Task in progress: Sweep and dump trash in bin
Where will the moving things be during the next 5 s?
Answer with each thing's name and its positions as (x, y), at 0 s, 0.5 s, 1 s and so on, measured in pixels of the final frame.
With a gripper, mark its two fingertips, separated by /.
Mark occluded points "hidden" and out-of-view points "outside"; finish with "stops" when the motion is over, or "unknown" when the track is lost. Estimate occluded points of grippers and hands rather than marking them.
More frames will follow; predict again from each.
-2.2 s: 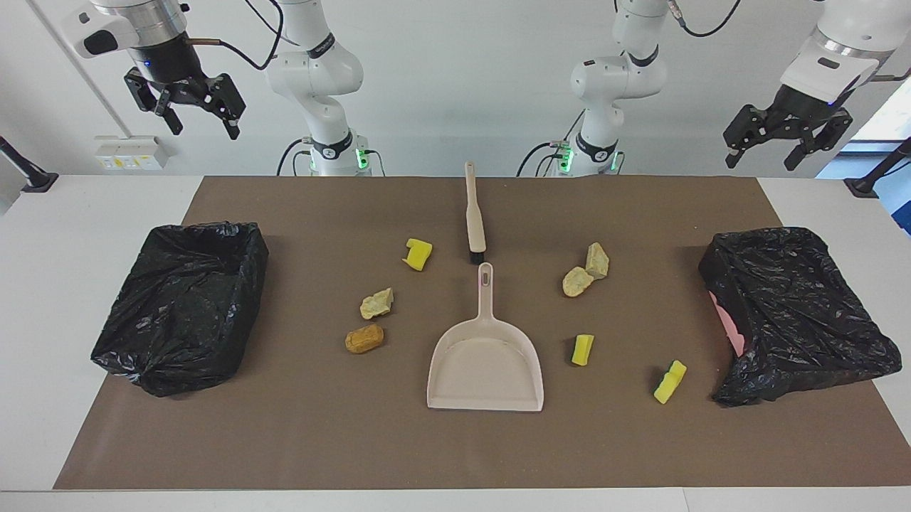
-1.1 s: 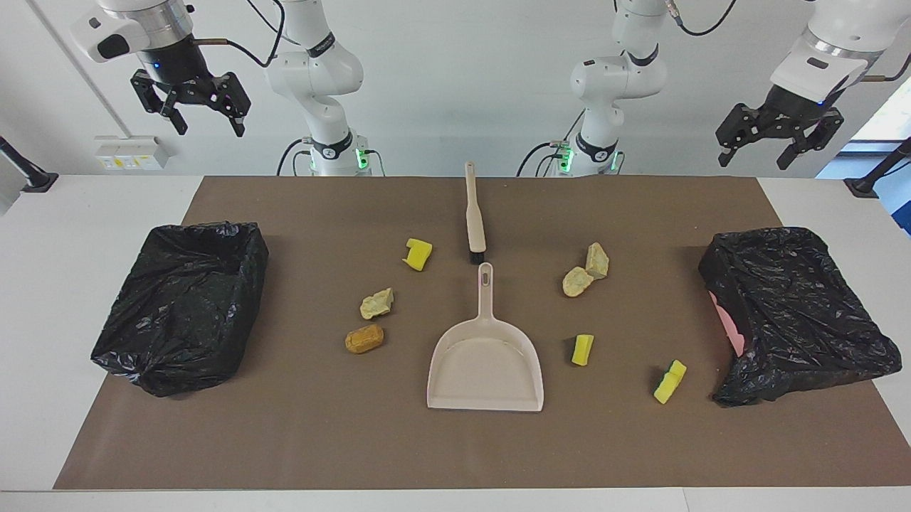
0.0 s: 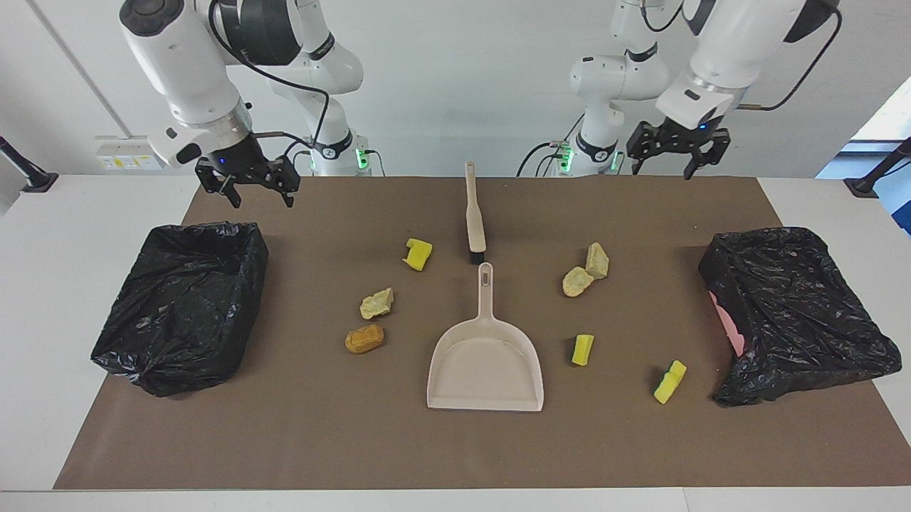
beige dustpan: (485, 357) (485, 357) (485, 357) (485, 357) (485, 357) (485, 357) (487, 357) (481, 356) (469, 327) (472, 306) (482, 296)
beige hand brush: (474, 215) (474, 215) (474, 215) (474, 215) hidden hidden hidden (538, 228) (580, 221) (601, 225) (601, 236)
robot's left gripper: (641, 170)/(690, 174) (540, 184)/(580, 186) (482, 181)/(518, 184) (452, 181)/(485, 183) (448, 184)/(481, 185) (459, 186)/(477, 186) (471, 187)/(480, 187) (501, 186)/(510, 184) (563, 178)/(572, 175) (585, 178)/(594, 173) (577, 199)/(585, 194)
robot's right gripper: (239, 203)/(288, 202) (284, 240)/(331, 244) (364, 273)/(410, 278) (430, 295)/(473, 301) (462, 300)/(504, 303) (464, 298)/(504, 297) (478, 299)/(491, 298) (451, 303)/(465, 297) (403, 285)/(412, 273) (424, 274)/(428, 262) (428, 274)/(432, 262)

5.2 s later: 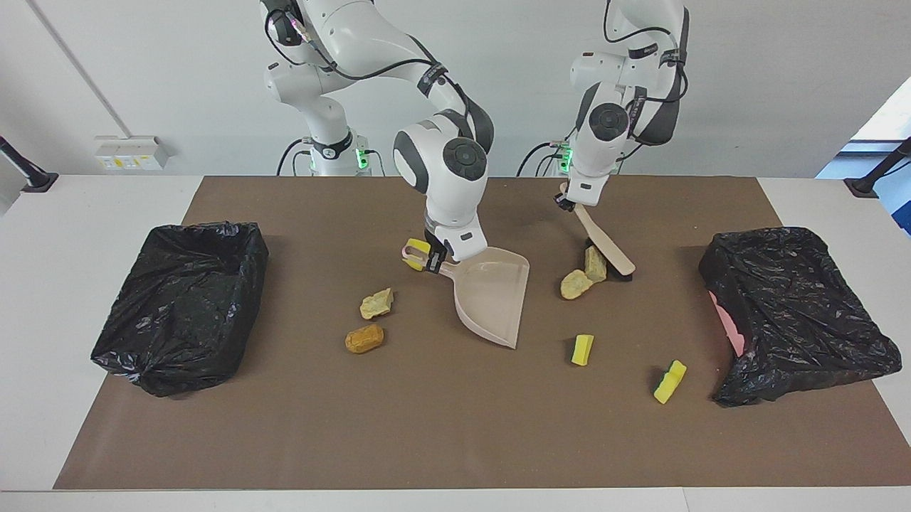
beige hand brush: (601, 240) (571, 259) (532, 266) (522, 257) (599, 286) (678, 325) (718, 358) (693, 355) (646, 335) (582, 310) (551, 285)
pale bread piece: (575, 284) (540, 305) (501, 317) (496, 319) (498, 320) (500, 320) (500, 320) (499, 322) (497, 323) (497, 323) (487, 318)
pale bread piece: (595, 263) (559, 288) (513, 293) (490, 289) (501, 287) (504, 286) (501, 286) (502, 287) (503, 288) (504, 290) (497, 285)
yellow sponge piece: (582, 348) (582, 348) (582, 348) (582, 348) (582, 348) (582, 348) (582, 348) (582, 348) (582, 348) (539, 326) (509, 309)
yellow sponge piece: (669, 381) (669, 381) (669, 381) (669, 381) (669, 381) (669, 381) (669, 381) (667, 379) (619, 359) (557, 332) (524, 308)
robot's left gripper: (569, 210)/(577, 206) (552, 222)/(561, 221) (520, 227)/(530, 228) (517, 214)/(527, 216) (586, 235)/(597, 236) (678, 276)/(691, 277) (708, 310)/(722, 311) (693, 303)/(706, 305) (657, 287)/(669, 290) (593, 266)/(603, 270) (548, 246)/(558, 250)

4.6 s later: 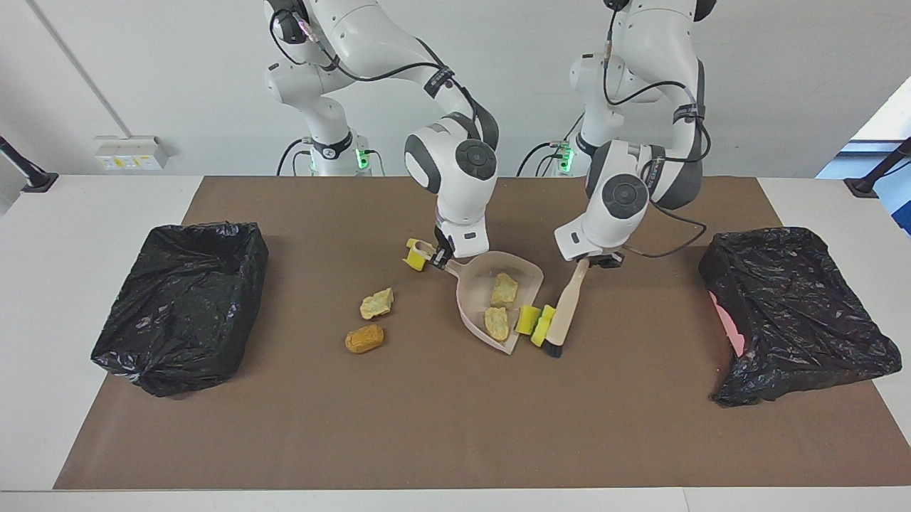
beige dustpan: (492, 294) (492, 294) (492, 295) (487, 298) (482, 299) (481, 296) (481, 296) (483, 288) (468, 282) (414, 281) (311, 252)
beige hand brush: (567, 304) (546, 280) (544, 261) (557, 251) (546, 244) (520, 232) (528, 215) (545, 202) (544, 210) (523, 201) (491, 184)
pale bread piece: (497, 323) (484, 317) (478, 315) (475, 318) (471, 320) (469, 319) (468, 319) (471, 309) (452, 304) (394, 305) (288, 279)
pale bread piece: (504, 290) (495, 283) (491, 280) (487, 283) (483, 285) (476, 285) (475, 283) (478, 274) (463, 269) (412, 267) (314, 242)
yellow sponge piece: (527, 320) (504, 306) (504, 299) (520, 300) (526, 302) (527, 296) (527, 294) (529, 286) (516, 280) (467, 276) (360, 239)
yellow sponge piece: (542, 326) (519, 303) (518, 290) (533, 286) (521, 281) (493, 267) (497, 271) (501, 263) (485, 257) (434, 252) (332, 221)
robot's left gripper: (581, 261)/(591, 265) (547, 241)/(557, 245) (545, 210)/(555, 212) (554, 206)/(565, 207) (552, 198)/(563, 199) (520, 190)/(530, 192) (534, 166)/(544, 168) (543, 153)/(554, 154) (535, 170)/(545, 170) (509, 169)/(519, 168) (481, 154)/(490, 153)
robot's right gripper: (440, 268)/(446, 258) (440, 268)/(446, 258) (440, 268)/(446, 258) (434, 271)/(440, 262) (430, 273)/(436, 263) (426, 277)/(432, 267) (426, 277)/(432, 267) (428, 271)/(434, 261) (415, 263)/(421, 253) (352, 261)/(361, 250) (249, 240)/(259, 228)

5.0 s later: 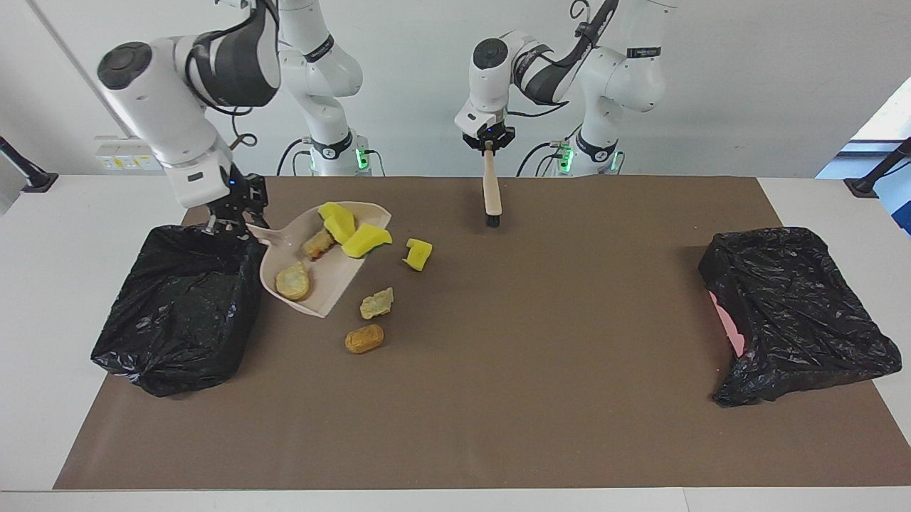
beige dustpan: (316, 253) (193, 221) (119, 234) (115, 264) (117, 277) (101, 253) (137, 223) (239, 228) (313, 259) (374, 293) (433, 321)
pale bread piece: (293, 280) (167, 246) (93, 253) (112, 287) (157, 304) (142, 284) (216, 283) (371, 307) (427, 308) (435, 312) (438, 312)
pale bread piece: (319, 243) (198, 213) (114, 223) (117, 248) (173, 265) (198, 262) (198, 263) hidden (198, 263) stops
yellow sponge piece: (366, 240) (223, 213) (147, 230) (157, 263) (188, 289) stops
yellow sponge piece: (337, 222) (217, 191) (145, 206) (151, 237) (210, 255) (213, 256) (214, 256) hidden (214, 256) stops
robot's left gripper: (482, 154)/(491, 154) (476, 162)/(485, 162) (472, 164)/(486, 164) (466, 181)/(500, 180) (541, 209)/(582, 210) (623, 185)/(674, 188) (674, 166)/(729, 170) (685, 164)/(740, 170) (708, 162)/(761, 165) stops
robot's right gripper: (255, 241)/(264, 229) (139, 208)/(150, 197) (29, 217)/(40, 206) (9, 256)/(13, 242) (28, 275)/(27, 261) (2, 243)/(2, 227) (26, 177)/(31, 163) (160, 192)/(173, 182) (279, 200)/(294, 195) (358, 234)/(373, 233) (420, 266)/(435, 267)

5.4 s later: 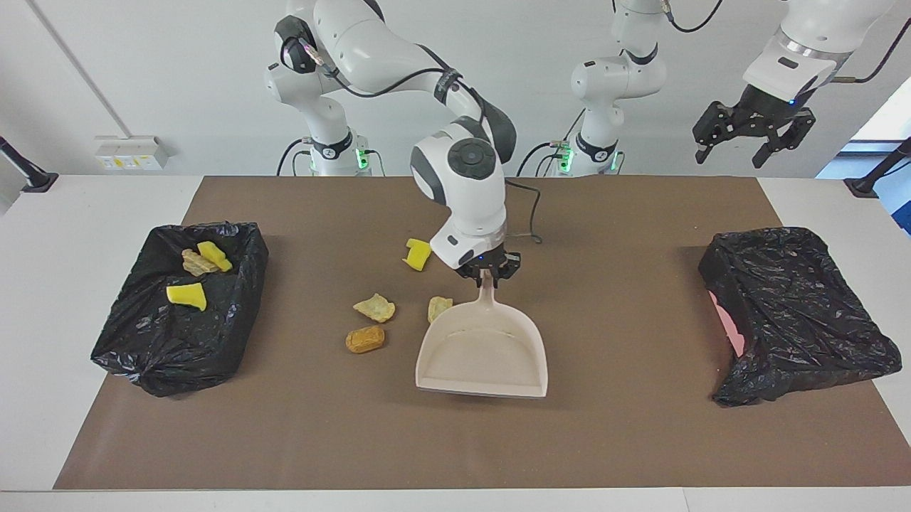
beige dustpan: (483, 344) (506, 346) (523, 351) (525, 357) (525, 357) (525, 357) (525, 357) (525, 357) (525, 357) (525, 357) (528, 329)
beige hand brush: hidden hidden (483, 189) (483, 189) (483, 189) (483, 189) (483, 189) (483, 189) (480, 196) (442, 195) (376, 233)
robot's left gripper: (703, 159)/(756, 162) (697, 152)/(749, 156) (695, 149)/(747, 153) (696, 152)/(749, 156) (691, 178)/(745, 183) (612, 246)/(662, 254) (536, 278)/(580, 284) (507, 292)/(548, 295) (502, 296)/(541, 299) (517, 300)/(530, 301) (539, 272)/(552, 275)
robot's right gripper: (481, 285)/(495, 286) (511, 299)/(525, 300) (514, 297)/(530, 298) (501, 286)/(542, 286) (484, 216)/(524, 214) (466, 167)/(499, 164) (461, 157)/(492, 153) (468, 162)/(488, 160) (474, 167)/(483, 167) (445, 159)/(455, 159) (357, 192)/(368, 193)

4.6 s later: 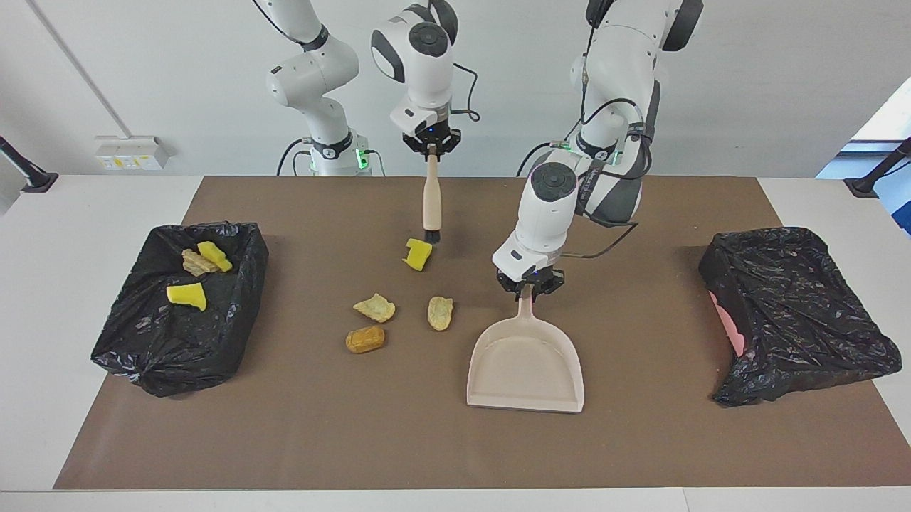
beige dustpan: (525, 357) (529, 321) (527, 291) (529, 276) (527, 270) (519, 267) stops
beige hand brush: (431, 195) (360, 244) (325, 300) (331, 327) (400, 311) (462, 281) (474, 254) (430, 250) (433, 261) (483, 262) (444, 238)
pale bread piece: (440, 313) (440, 313) (440, 313) (440, 313) (456, 306) (498, 295) (515, 295) (517, 297) (521, 293) (529, 285) (530, 284)
pale bread piece: (374, 307) (374, 307) (374, 307) (374, 307) (412, 296) (464, 269) (474, 271) (476, 275) (487, 271) (505, 262) (492, 267)
orange-brown nugget: (364, 338) (364, 338) (364, 338) (366, 338) (432, 323) (489, 311) (506, 305) (491, 302) (498, 301) (521, 295) (518, 299)
robot's left gripper: (518, 298)/(531, 299) (548, 262)/(561, 267) (563, 242)/(573, 251) (575, 231)/(582, 241) (572, 232)/(578, 242) (565, 233)/(570, 243) (566, 240)/(571, 250) stops
robot's right gripper: (427, 160)/(437, 160) (341, 202)/(352, 202) (302, 263)/(313, 261) (296, 284)/(308, 283) (387, 271)/(397, 268) (449, 247)/(459, 243) (461, 222)/(470, 217) (413, 192)/(423, 189) (399, 254)/(409, 252) (465, 227)/(475, 223) (419, 184)/(430, 184)

